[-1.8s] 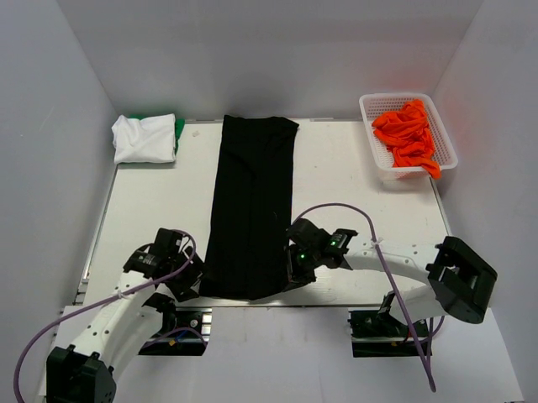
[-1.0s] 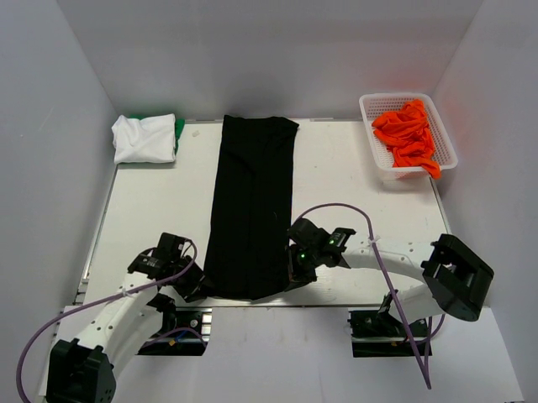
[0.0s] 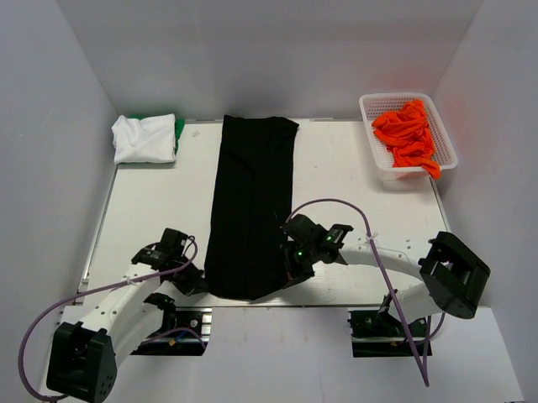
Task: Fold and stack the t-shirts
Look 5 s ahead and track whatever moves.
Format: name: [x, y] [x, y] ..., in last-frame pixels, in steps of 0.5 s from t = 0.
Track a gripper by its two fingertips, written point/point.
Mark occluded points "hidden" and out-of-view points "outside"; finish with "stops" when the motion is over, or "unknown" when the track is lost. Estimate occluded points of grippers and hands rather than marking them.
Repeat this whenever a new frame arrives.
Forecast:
black t-shirt: [251, 208] [252, 193] [253, 178] [254, 174] stops
robot's left gripper: [209, 289]/[209, 289] [208, 244]/[208, 244] [215, 192]/[215, 192] [219, 175]/[219, 175] [221, 171]/[221, 171] [215, 148]/[230, 131] [200, 179]/[219, 162] [183, 233]/[203, 213] [182, 240]/[202, 220] [187, 228]/[207, 209] [195, 222]/[213, 208]
robot's right gripper: [281, 286]/[281, 286] [284, 261]/[284, 261] [283, 205]/[283, 205] [286, 187]/[286, 187] [284, 179]/[284, 179] [285, 144]/[296, 151] [257, 165]/[276, 166] [229, 185]/[246, 184] [237, 156]/[254, 159] [255, 151]/[274, 151] [277, 221]/[297, 226]

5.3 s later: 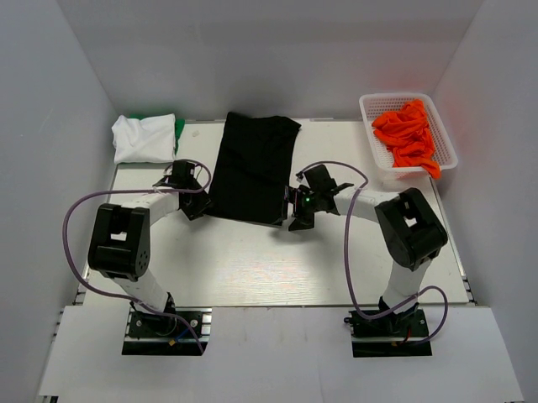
black t-shirt: [253, 170] [253, 171] [254, 172] [256, 192] [256, 207] [255, 216] [255, 214] [254, 210] stops
robot's left gripper: [202, 214]/[212, 206] [210, 208]/[211, 208] [211, 209]/[212, 208] [212, 242]/[213, 241] [204, 241]/[205, 240] [206, 202]/[207, 201] [216, 176]/[217, 175] [222, 170]/[225, 168] [211, 170]/[231, 158] [235, 171]/[253, 160] [231, 177]/[249, 165]
robot's right gripper: [271, 222]/[288, 228] [274, 219]/[280, 222] [278, 218]/[278, 218] [294, 253]/[294, 253] [303, 259]/[303, 259] [301, 227]/[301, 227] [303, 208]/[303, 208] [299, 196]/[301, 197] [293, 178]/[309, 183] [275, 192]/[290, 197] [275, 190]/[289, 197]

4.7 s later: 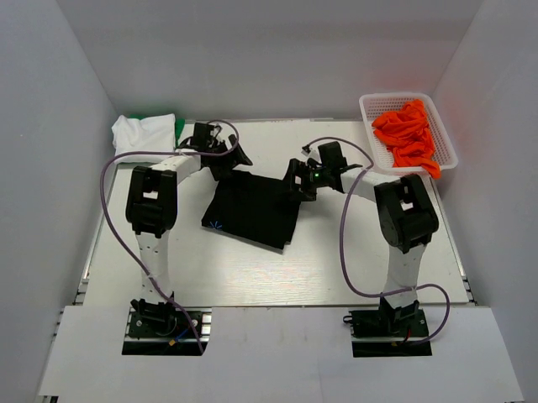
black t-shirt: [254, 209] [254, 208] [254, 208] [254, 208] [256, 208] [247, 195] [218, 161] [179, 127] [150, 107] [149, 117] [146, 136]
robot's left gripper: [233, 176]/[251, 164] [227, 177]/[246, 165] [205, 168]/[227, 157] [206, 215]/[228, 208] [220, 209]/[229, 207] [223, 193]/[224, 193] [195, 132]/[197, 132] [159, 104]/[161, 104] [136, 90]/[137, 90] [135, 104]/[136, 104] [111, 124]/[137, 119]
robot's right gripper: [275, 193]/[290, 199] [275, 186]/[290, 193] [295, 187]/[312, 187] [310, 214]/[329, 213] [314, 220]/[335, 220] [317, 219]/[338, 219] [320, 214]/[342, 214] [316, 202]/[339, 203] [310, 197]/[331, 198] [309, 197]/[330, 199] [306, 196]/[327, 199]

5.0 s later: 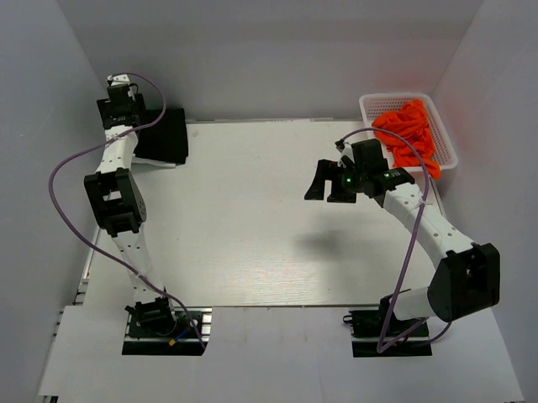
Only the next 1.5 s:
robot's left gripper: [112, 123]/[137, 119] [112, 122]/[138, 116] [182, 155]/[207, 147] [189, 217]/[214, 209]
robot's right gripper: [306, 197]/[327, 199] [305, 195]/[326, 198] [316, 202]/[337, 205] [330, 227]/[351, 231]

